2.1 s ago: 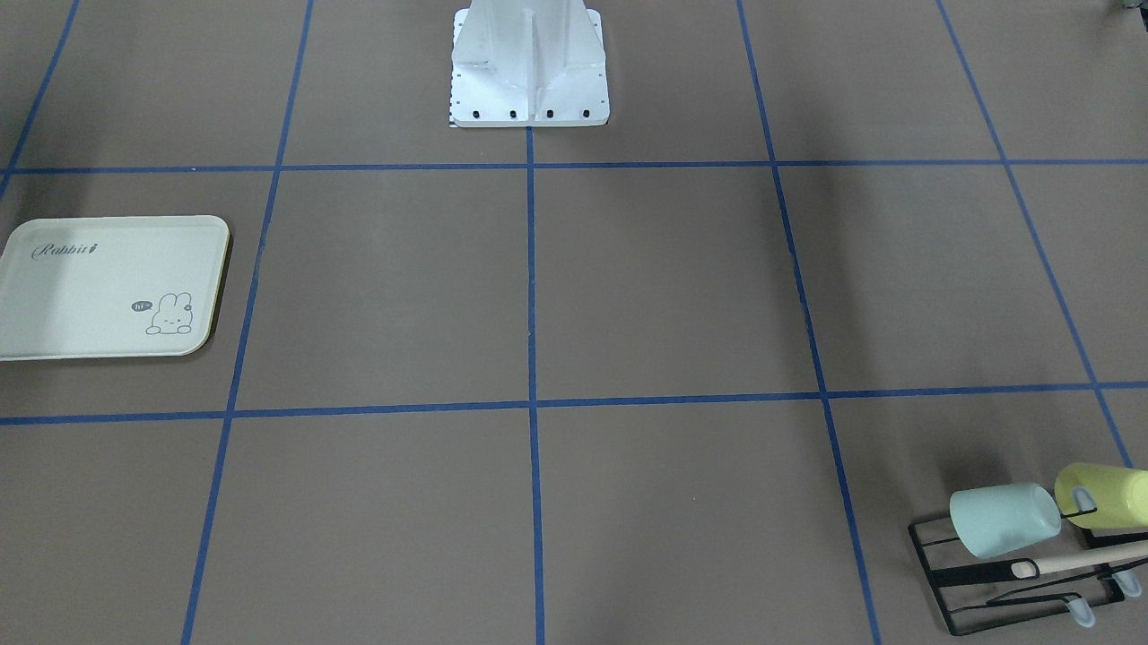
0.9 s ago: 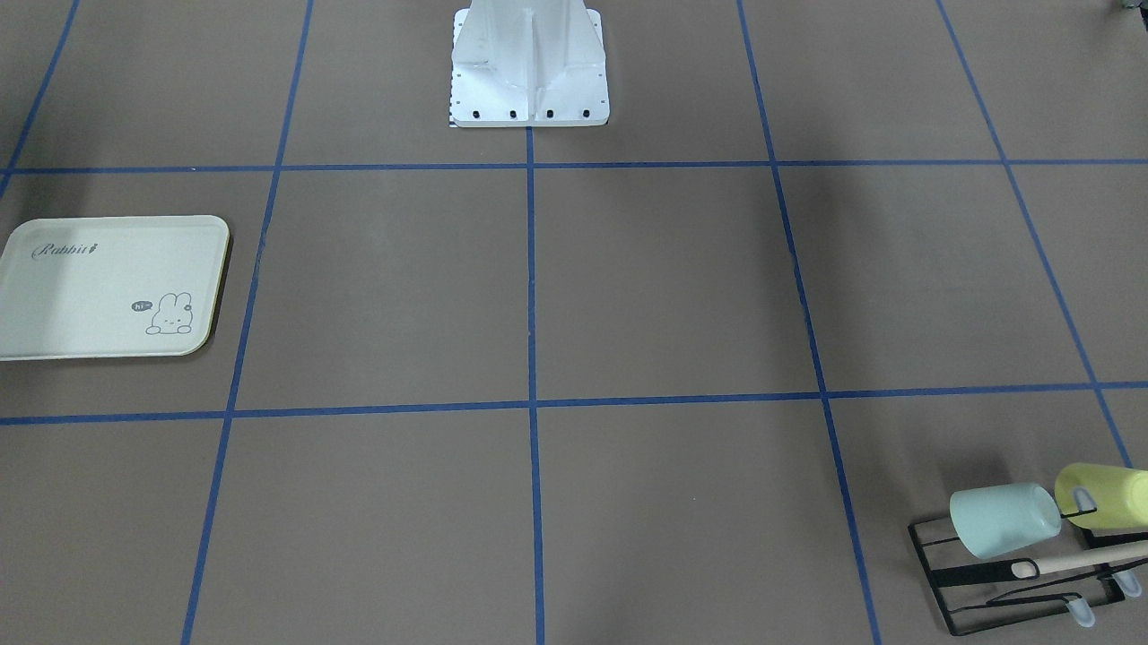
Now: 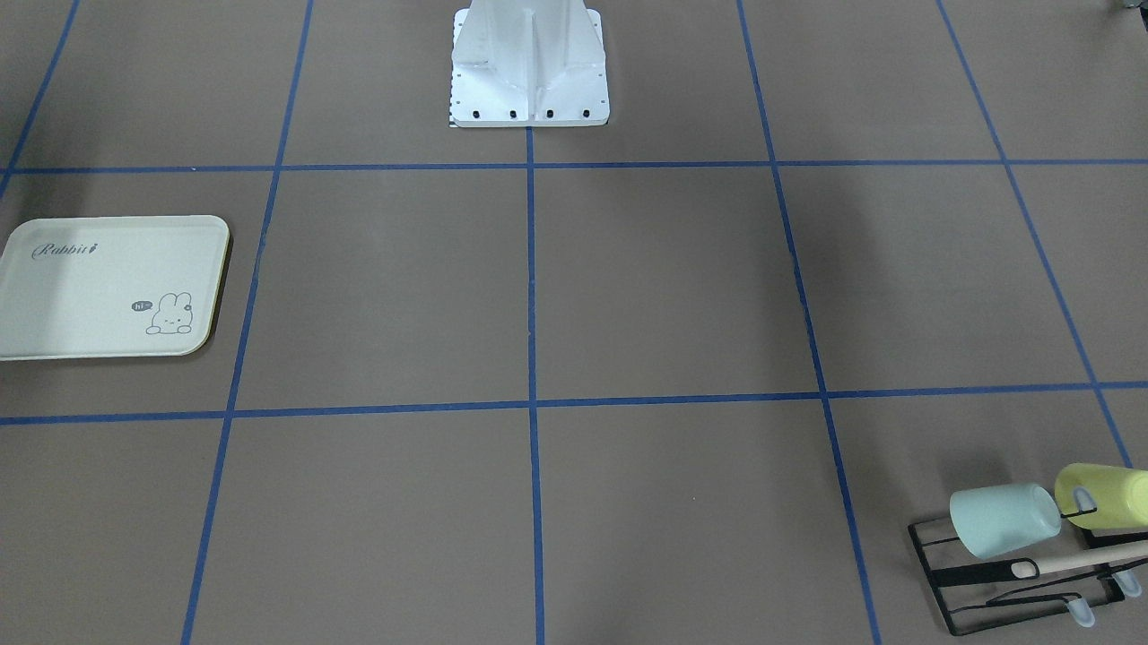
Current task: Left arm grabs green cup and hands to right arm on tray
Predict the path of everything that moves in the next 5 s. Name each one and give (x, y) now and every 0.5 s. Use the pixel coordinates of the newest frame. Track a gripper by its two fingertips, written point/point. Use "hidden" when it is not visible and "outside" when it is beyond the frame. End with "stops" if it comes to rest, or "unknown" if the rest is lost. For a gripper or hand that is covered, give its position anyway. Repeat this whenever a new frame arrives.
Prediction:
pale green cup: (1004, 520) (1004, 520) (1004, 520) (1004, 520) (1004, 520) (1003, 520) (1001, 520) (1004, 517) (1016, 516) (1036, 516) (1047, 495)
robot's left gripper: outside outside/(1110, 366) (1114, 504)/(1038, 475) (1093, 517)/(1017, 491) (1077, 517)/(1005, 492) (1081, 530)/(1007, 508) (1052, 527)/(981, 504) (1038, 523)/(971, 501) (1045, 528)/(989, 510) (1062, 533)/(1003, 512) (1115, 516)/(1055, 493)

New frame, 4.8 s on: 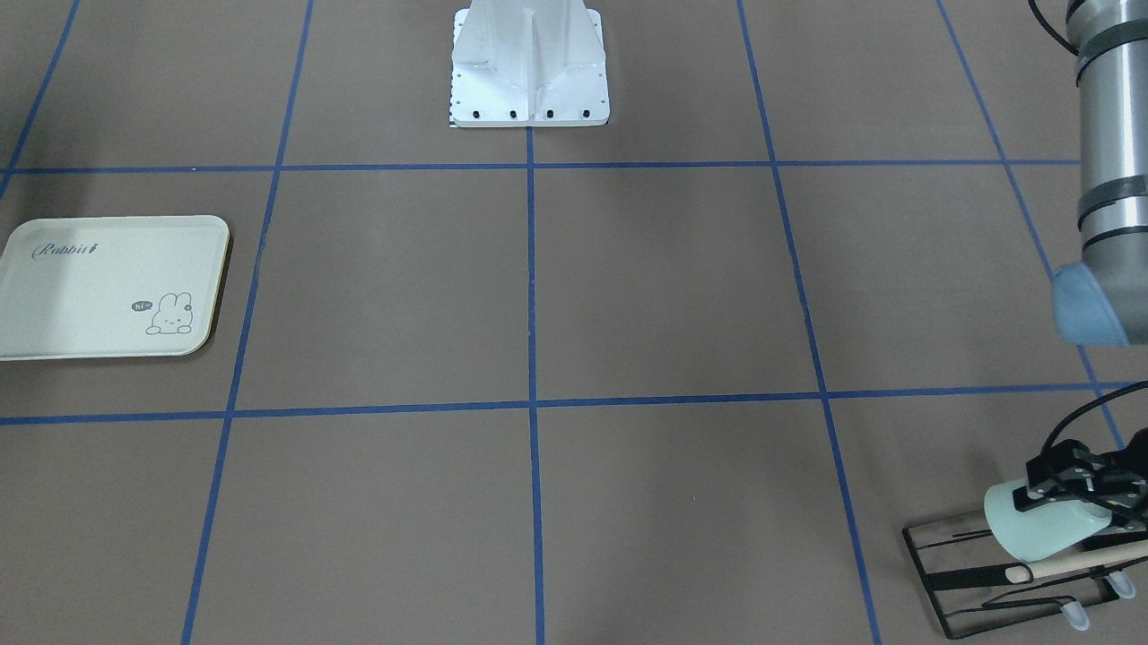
pale green cup: (1046, 516) (1048, 474) (1051, 431) (959, 391) (855, 351) (751, 311) (685, 257) (634, 198) (586, 114) (556, 90) (531, 75)
robot's left gripper: (1082, 525)/(1023, 503) (1123, 496)/(1063, 472) (1085, 440)/(1031, 417) (992, 415)/(944, 398) (876, 392)/(833, 365) (757, 345)/(721, 297) (698, 285)/(674, 226) (639, 228)/(624, 165) (582, 147)/(578, 78) (556, 119)/(556, 47) (529, 112)/(529, 41)
robot's right gripper: outside outside outside outside outside outside (108, 253)/(59, 274) (211, 213)/(163, 222) (256, 154)/(206, 162) (308, 97)/(257, 100) (353, 51)/(296, 68)

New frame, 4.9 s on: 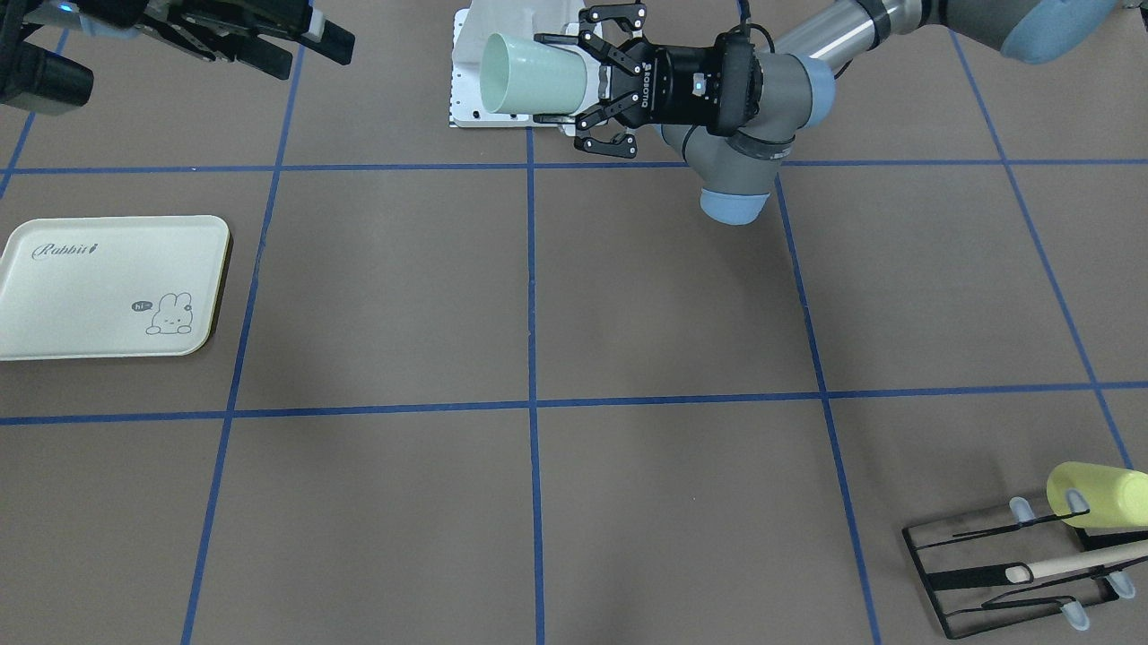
pale green cup: (533, 75) (523, 72) (514, 69) (502, 66) (483, 65) (482, 74) (492, 78) (512, 66) (512, 50) (499, 33) (492, 20)
robot's left gripper: (532, 112)/(532, 41) (511, 105)/(512, 35) (504, 100)/(504, 30) (507, 102)/(508, 33) (491, 102)/(486, 31) (482, 111)/(465, 41) (507, 112)/(488, 40) (529, 105)/(512, 33) (522, 85)/(507, 12) (506, 67)/outside (494, 50)/outside
robot's right gripper: (347, 52)/(292, 69) (393, 35)/(335, 62) (428, 34)/(375, 87) (395, 54)/(362, 116) (360, 62)/(345, 123) (333, 31)/(334, 93) outside/(366, 62) outside/(407, 33) outside/(430, 39) outside/(441, 33) outside/(451, 23)

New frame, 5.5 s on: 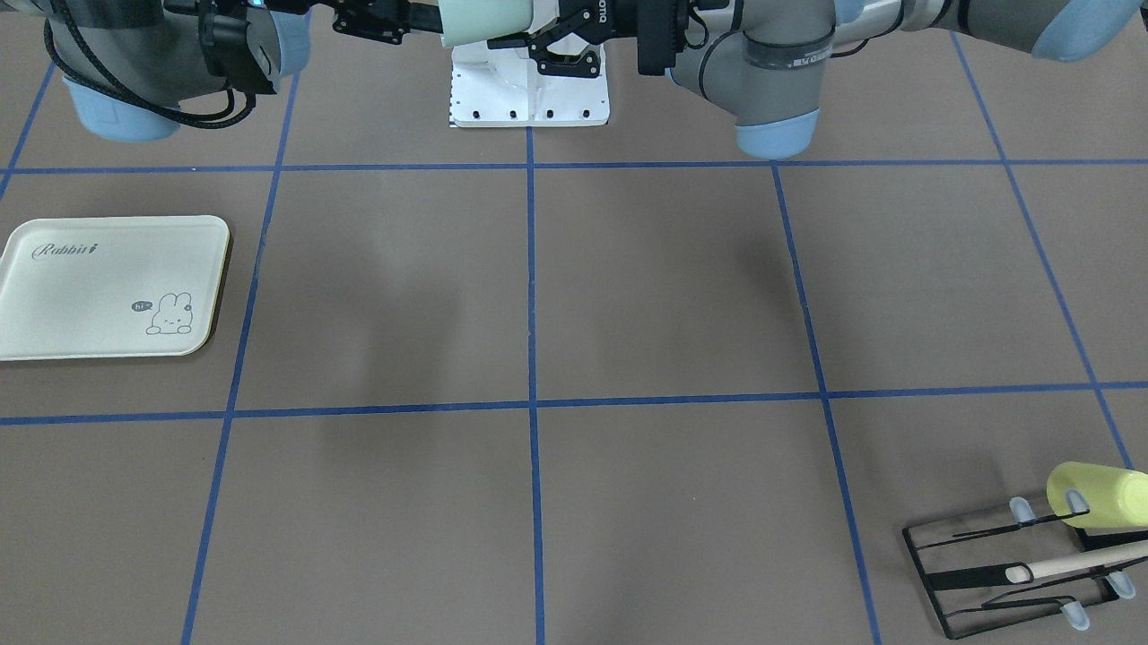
pale green cup: (486, 9) (480, 5) (474, 2) (468, 1) (458, 0) (452, 0) (449, 0) (447, 0) (444, 1) (422, 7) (387, 18)
robot's left gripper: (485, 38)/outside (476, 31)/outside (475, 32)/outside (469, 31)/outside (463, 27)/outside (458, 24)/outside stops
robot's right gripper: outside/(453, 22) outside/(453, 16) outside/(423, 7) outside/(434, 16) outside/(441, 39) outside/(429, 27) outside/(435, 5) outside outside outside outside

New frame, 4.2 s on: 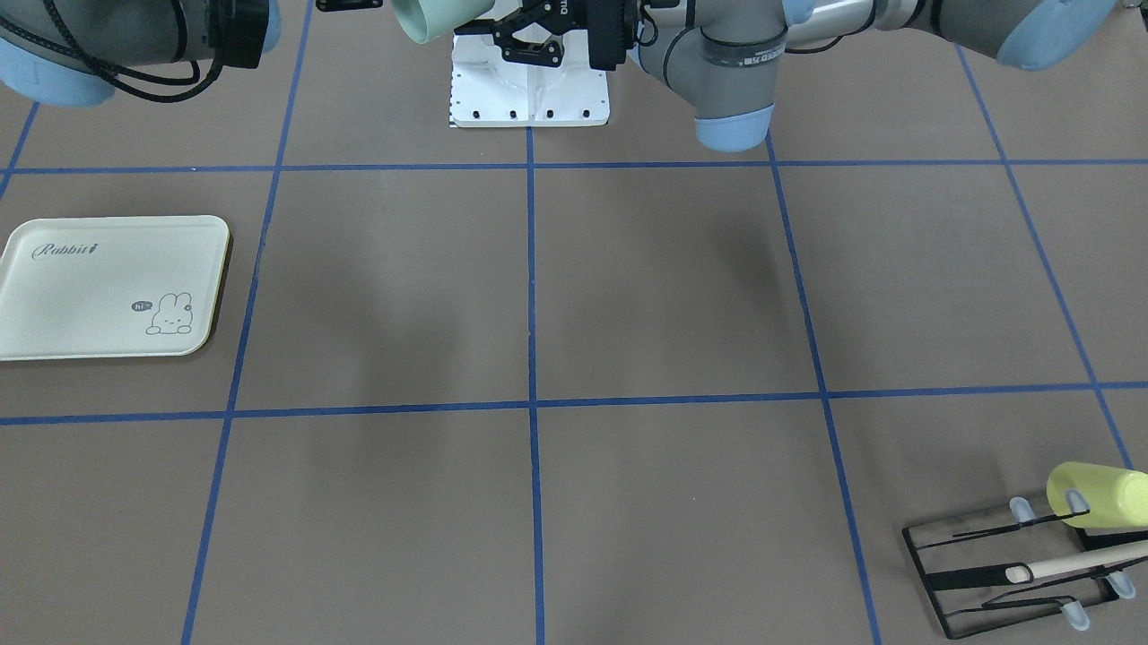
pale green cup: (441, 2) (406, 12) (372, 22) (306, 116) (236, 220) (177, 266) (121, 295) (69, 274) (41, 255) (34, 243) (55, 249)
robot's left gripper: (452, 23)/outside (450, 24)/outside (451, 29)/outside (469, 77)/outside (522, 178)/(473, 108) (590, 245)/(532, 193) (678, 259)/(617, 216) (840, 241)/(776, 207) (1038, 232)/(965, 206) outside/(1120, 208) outside/(1127, 200)
robot's right gripper: outside outside (381, 2)/(379, 5) (286, 84)/(285, 86) (217, 232)/(216, 232) (199, 309)/(196, 309) (155, 300)/(150, 300) (98, 275)/(93, 275) (58, 255)/(53, 255) (53, 241)/(49, 241) (58, 240)/(54, 240)

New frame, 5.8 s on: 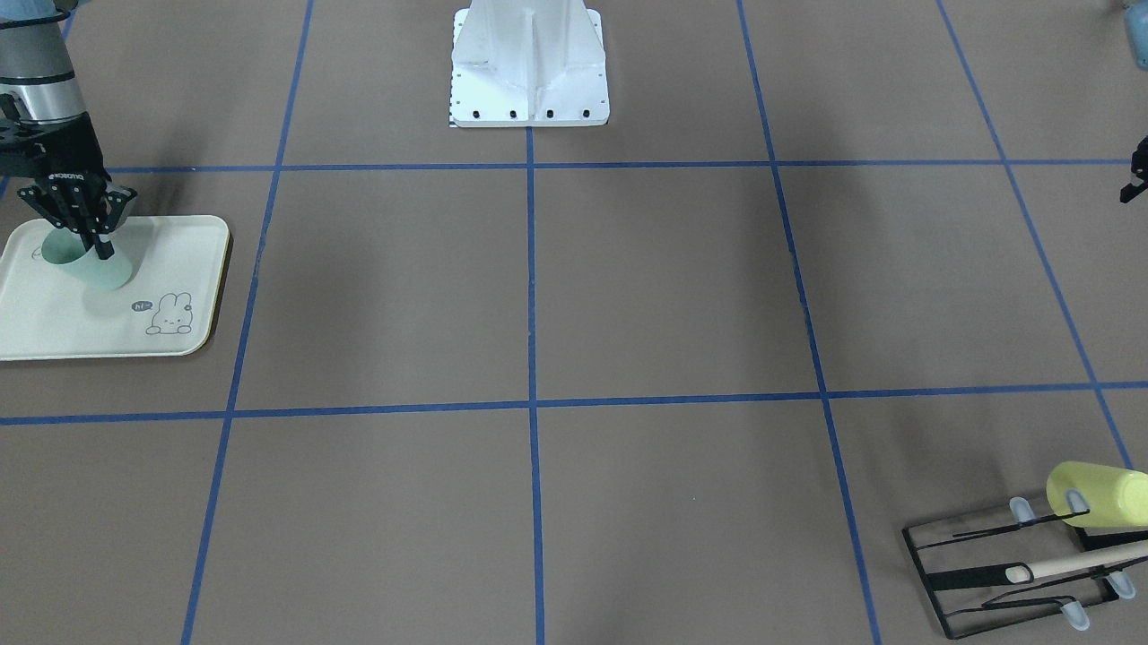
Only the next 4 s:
robot's left gripper: outside/(1125, 199) outside/(1125, 200) outside/(1129, 205) outside outside outside stops
robot's right gripper: (119, 261)/(108, 260) (118, 248)/(66, 248) (41, 240)/outside outside outside outside outside outside outside

